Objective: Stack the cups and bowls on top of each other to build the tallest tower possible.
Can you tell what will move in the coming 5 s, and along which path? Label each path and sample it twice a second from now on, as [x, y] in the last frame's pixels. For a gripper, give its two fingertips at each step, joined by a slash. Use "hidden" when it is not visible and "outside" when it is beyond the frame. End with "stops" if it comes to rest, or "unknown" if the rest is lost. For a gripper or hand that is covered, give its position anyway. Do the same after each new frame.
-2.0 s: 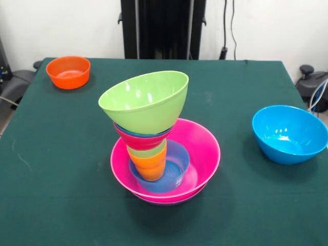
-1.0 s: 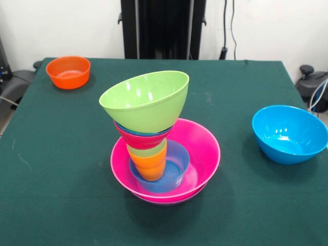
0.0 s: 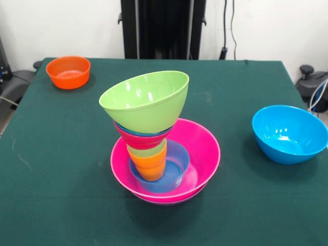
gripper: outside outside outside outside outside outside outside outside outside outside [1, 10]/outside

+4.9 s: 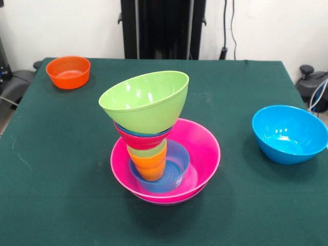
gripper: outside [16, 28]/[5, 23] [35, 50]/[23, 45] [47, 68]/[35, 64] [63, 73]/[51, 69] [82, 73]/[70, 70] [93, 76]/[80, 73] [104, 82]/[91, 80] [109, 85]/[96, 82] [94, 80]/[82, 76] [75, 70]/[64, 66]

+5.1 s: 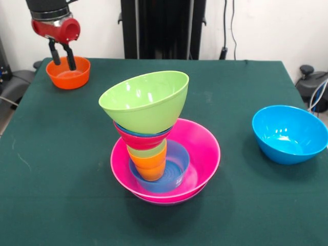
gripper: [71, 69]/[60, 64] [75, 71]/[64, 67] [77, 73]/[67, 69] [85, 80]/[75, 76] [95, 89]/[86, 85] [103, 91]/[94, 88] [91, 87]/[82, 83] [68, 75]/[60, 71] [73, 77]/[64, 73] [75, 78]/[67, 74] [65, 74]/[58, 70]

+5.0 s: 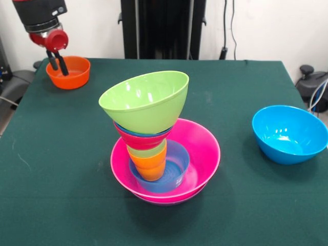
small orange bowl: [68, 72] [68, 72] [68, 73] [66, 74] [76, 72] [80, 71] [79, 71] [65, 80] [56, 98] [55, 104] [58, 103]
gripper: [65, 74]/[58, 70] [65, 74]/[58, 70] [81, 80]/[74, 76] [92, 84]/[85, 80] [102, 86]/[94, 82] [96, 85]/[95, 85] [93, 84]/[93, 84] [63, 71]/[63, 71] [41, 57]/[41, 57] [45, 56]/[45, 56] [58, 57]/[58, 57]

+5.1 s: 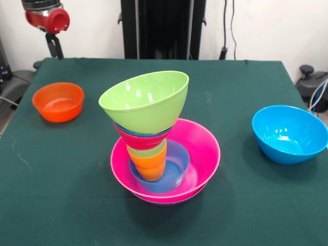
gripper: [59, 58]/[58, 58] [73, 67]/[63, 64] [85, 73]/[75, 70] [98, 80]/[88, 77] [96, 91]/[87, 89] [80, 93]/[70, 91] [71, 92]/[61, 90] [77, 97]/[67, 95] [85, 100]/[76, 98] [89, 107]/[79, 105] [80, 114]/[70, 112]

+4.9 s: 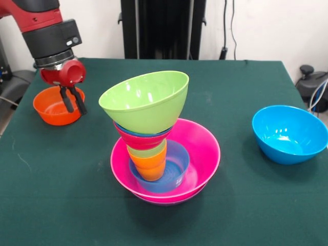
gripper: [81, 114]/[72, 112] [72, 117]/[63, 115] [74, 118]/[64, 116] [86, 118]/[75, 115] [67, 108]/[57, 103] [34, 90]/[25, 85] [27, 85]/[19, 79] [36, 84]/[27, 79] [48, 86]/[39, 80] [63, 92]/[54, 86] [72, 95]/[64, 90]

